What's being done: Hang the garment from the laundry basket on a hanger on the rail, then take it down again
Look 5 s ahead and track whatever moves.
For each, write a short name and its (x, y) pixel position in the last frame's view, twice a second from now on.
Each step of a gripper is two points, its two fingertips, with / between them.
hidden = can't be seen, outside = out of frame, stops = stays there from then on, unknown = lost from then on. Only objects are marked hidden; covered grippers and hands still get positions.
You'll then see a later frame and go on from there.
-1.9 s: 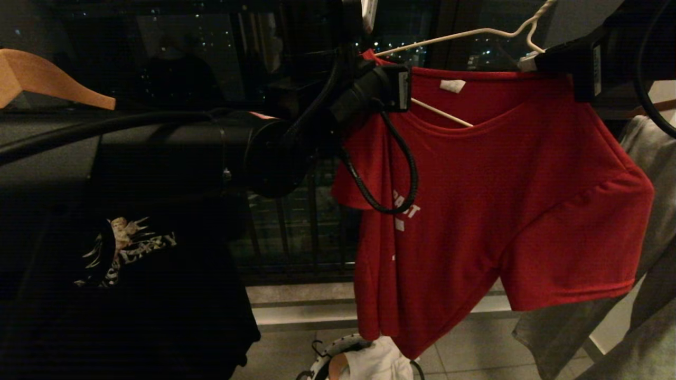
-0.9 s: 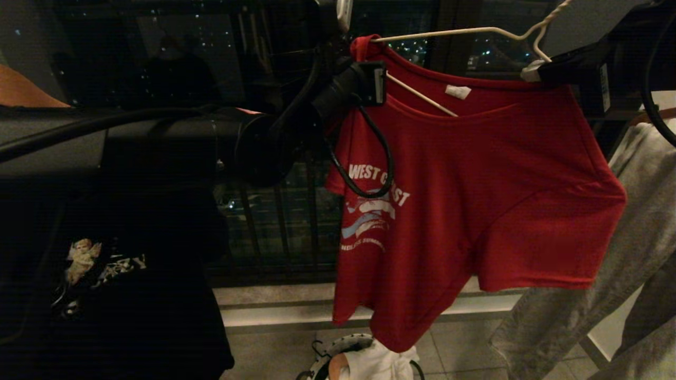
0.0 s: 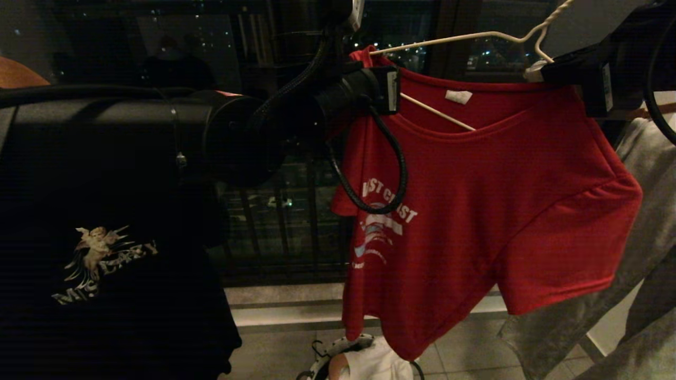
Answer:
red printed T-shirt: (482, 201) (483, 203) (479, 203) (469, 201) (470, 201) (463, 201) stops
robot's left gripper: (385, 78)/(388, 78) (408, 90)/(411, 90) (409, 85)/(412, 85) (385, 89)/(423, 87) (362, 119)/(418, 121) (339, 134)/(399, 138) (322, 111)/(387, 110) (325, 70)/(361, 63) (352, 55)/(355, 55) (341, 59)/(383, 51) (327, 64)/(384, 55)
robot's right gripper: (518, 97)/(519, 95) (518, 96)/(519, 95) (516, 96)/(517, 95) (515, 97)/(517, 95) (514, 101)/(516, 99) (512, 111)/(514, 110) (514, 125)/(515, 123) (521, 123)/(522, 122) stops

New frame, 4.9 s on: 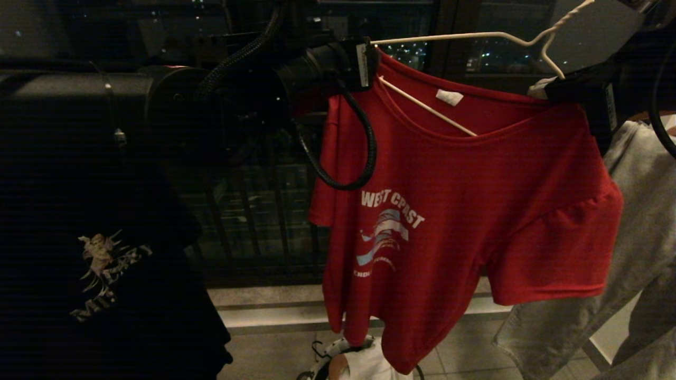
red printed T-shirt: (462, 203) (465, 201) (460, 199) (459, 202) (460, 204) (462, 206) (466, 209) (470, 210) (473, 211) (477, 213) (481, 217)
white wire hanger: (496, 84) (494, 83) (492, 82) (490, 84) (490, 87) (491, 89) (496, 91) (508, 91) (519, 90) (523, 90) (523, 94)
robot's left gripper: (330, 61)/(385, 52) (318, 64)/(378, 54) (309, 63)/(372, 52) (324, 56)/(353, 51) (336, 43)/(339, 42) (345, 33)/(347, 33) (347, 68)/(350, 68) (358, 59)/(360, 59) (376, 59)/(379, 59) (388, 64)/(391, 64) (385, 78)/(392, 78)
robot's right gripper: (521, 122)/(523, 120) (520, 122)/(522, 121) (519, 122)/(521, 120) (519, 122)/(520, 120) (518, 123)/(519, 122) (513, 129)/(515, 128) (520, 131)/(522, 129) (535, 134)/(537, 132) stops

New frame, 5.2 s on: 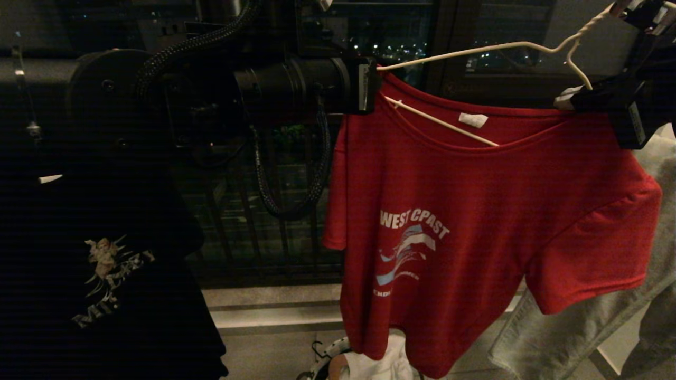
red printed T-shirt: (484, 220) (472, 212) (470, 208) (468, 206) (465, 205) (462, 203) (459, 200) stops
white wire hanger: (522, 96) (511, 89) stops
robot's left gripper: (376, 79)/(404, 81) (357, 108)/(411, 114) (310, 105)/(372, 110) (305, 87)/(330, 86) (333, 60)/(336, 59) (332, 81)/(374, 78) (331, 64)/(396, 63) (320, 50)/(395, 53) (315, 38)/(393, 44) (310, 36)/(387, 42) (307, 32)/(384, 37)
robot's right gripper: (536, 134)/(537, 132) (536, 135)/(537, 133) (535, 136)/(536, 134) (533, 137)/(535, 136) (531, 139)/(533, 137) stops

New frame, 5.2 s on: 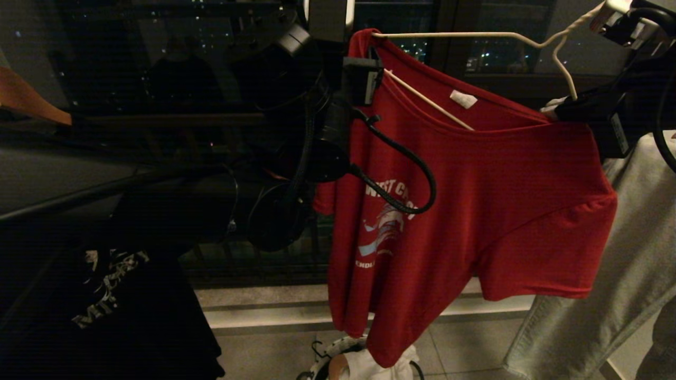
robot's left gripper: (303, 39)/(377, 44) (300, 41)/(373, 46) (314, 40)/(361, 44) (337, 38)/(339, 38) (354, 28)/(357, 29) (389, 31)/(392, 32) outside outside outside outside outside
robot's right gripper: (532, 144)/(533, 142) (532, 143)/(534, 141) (530, 142)/(532, 140) (528, 135)/(529, 133) (526, 133)/(527, 131) (526, 132)/(528, 130) (526, 132)/(527, 130) (526, 132)/(527, 130) (526, 130)/(528, 128) (530, 129)/(532, 126) (538, 133)/(540, 131)

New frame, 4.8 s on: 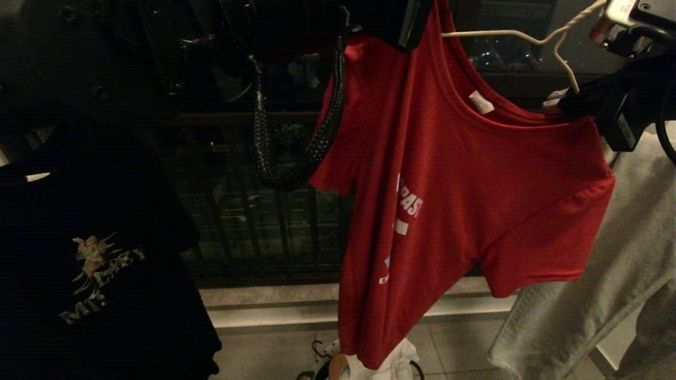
red printed T-shirt: (458, 188) (461, 191) (461, 201) (461, 200) (461, 191) (465, 186) (513, 220) (535, 231) (549, 235) (561, 239) (574, 242)
white wire hanger: (511, 82) (515, 87) (513, 97) (513, 97) (511, 95) (509, 94) (531, 104) (545, 106) (563, 107) (583, 109) (604, 112)
robot's left gripper: outside outside outside/(465, 2) (378, 38)/(424, 67) (308, 107)/(311, 109) (269, 127)/(272, 128) (257, 153)/(259, 153) (271, 166)/(273, 167) (285, 181)/(287, 182) (293, 190)/(295, 191) (293, 191)/(295, 191)
robot's right gripper: (536, 131)/(537, 129) (538, 136)/(539, 134) (537, 143)/(538, 141) (538, 145)/(539, 143) (553, 149)/(554, 147) (549, 166)/(562, 143) (557, 165)/(585, 120) (556, 153)/(593, 104) (560, 132)/(599, 90) (608, 127)/(638, 93) outside

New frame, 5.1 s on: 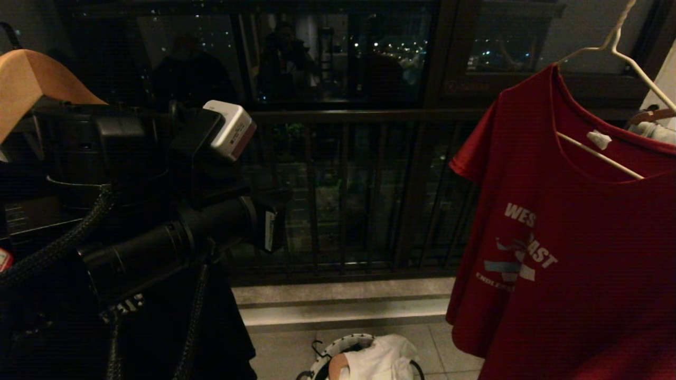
red printed T-shirt: (576, 243) (520, 238) (487, 233) (459, 227) (483, 232) (502, 238) (496, 240) (480, 235) (466, 232) (476, 240) (518, 245)
white wire hanger: (606, 112) (564, 114) (534, 109) (508, 104) (534, 108) (567, 112) (559, 109) (536, 106) (518, 104) (529, 107) (567, 116)
robot's left gripper: (293, 191)/(295, 191) (294, 193)/(296, 193) (299, 198)/(302, 199) (303, 192)/(305, 193) (288, 181)/(290, 182) (234, 182)/(236, 183) (168, 200)/(171, 201) (131, 219)/(134, 219) (108, 236)/(111, 236) (77, 259)/(79, 259) outside

